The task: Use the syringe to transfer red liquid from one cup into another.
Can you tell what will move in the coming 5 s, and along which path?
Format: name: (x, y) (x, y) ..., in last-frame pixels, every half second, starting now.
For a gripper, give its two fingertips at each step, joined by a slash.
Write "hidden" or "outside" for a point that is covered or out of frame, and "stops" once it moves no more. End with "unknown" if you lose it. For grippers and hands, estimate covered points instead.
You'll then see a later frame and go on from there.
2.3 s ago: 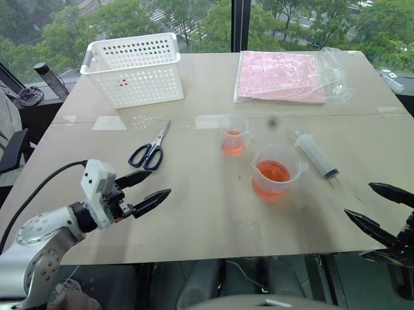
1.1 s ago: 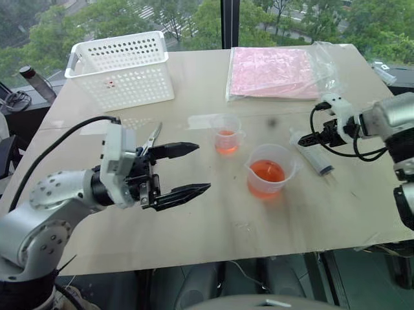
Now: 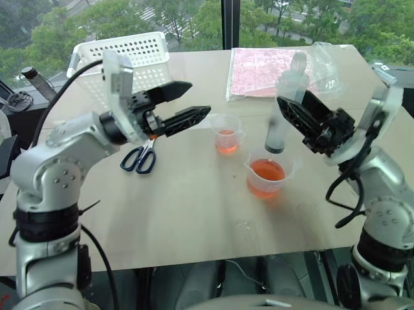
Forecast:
clear plastic syringe: (285, 108) (277, 135) (270, 152) (271, 151) (274, 150) (279, 131) (284, 113) (272, 74) (237, 62) (221, 78) (216, 79)
left gripper: (193, 85)/(212, 107) (226, 84)/(242, 110) (254, 93)/(265, 119) (268, 106)/(273, 120) (279, 116)/(280, 121) (240, 126)/(245, 138) (201, 135)/(210, 155) (170, 139)/(184, 159) (154, 126)/(172, 141) (156, 117)/(175, 131) (163, 115)/(180, 130)
right gripper: (302, 90)/(277, 97) (290, 120)/(267, 129) (280, 138)/(259, 148) (281, 138)/(261, 148) (283, 138)/(263, 149) (290, 121)/(268, 131) (297, 103)/(273, 114) (287, 58)/(261, 67) (249, 45)/(227, 53) (229, 66)/(210, 75) (222, 67)/(204, 77)

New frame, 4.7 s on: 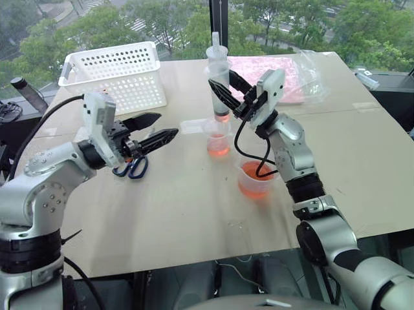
clear plastic syringe: (219, 81) (213, 78) (207, 75) (209, 93) (209, 98) (207, 99) (204, 96) (201, 98) (198, 100) (198, 104) (209, 72)
left gripper: (162, 115)/(179, 130) (163, 116)/(181, 130) (165, 116)/(182, 130) (164, 104)/(182, 118) (165, 54)/(184, 67) (175, 52)/(190, 67) (179, 46)/(191, 60) (181, 53)/(188, 62) (183, 58)/(186, 65) (185, 66)/(187, 72) (166, 64)/(180, 78)
right gripper: (226, 70)/(208, 79) (219, 66)/(202, 75) (212, 62)/(195, 71) (213, 80)/(197, 90) (212, 86)/(197, 98) (210, 86)/(195, 99) (206, 83)/(191, 97) (204, 83)/(188, 96) (201, 81)/(185, 96) (201, 85)/(186, 99) (215, 52)/(198, 64)

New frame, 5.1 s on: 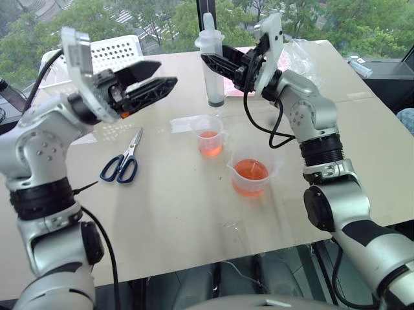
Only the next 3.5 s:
clear plastic syringe: (212, 63) (199, 55) (188, 64) (182, 76) (162, 126) (176, 138) (190, 150) (198, 157)
left gripper: (162, 63)/(178, 79) (168, 84)/(186, 100) (188, 64)/(203, 79) (183, 77)/(196, 86) (171, 126)/(175, 128) (160, 140)/(170, 146) (149, 154)/(165, 164) (142, 163)/(162, 175)
right gripper: (218, 44)/(201, 55) (208, 31)/(186, 40) (198, 46)/(177, 60) (228, 64)/(211, 94) (294, 103)/(283, 151) (319, 130)/(303, 170) (343, 157)/(324, 189) (358, 173)/(336, 201)

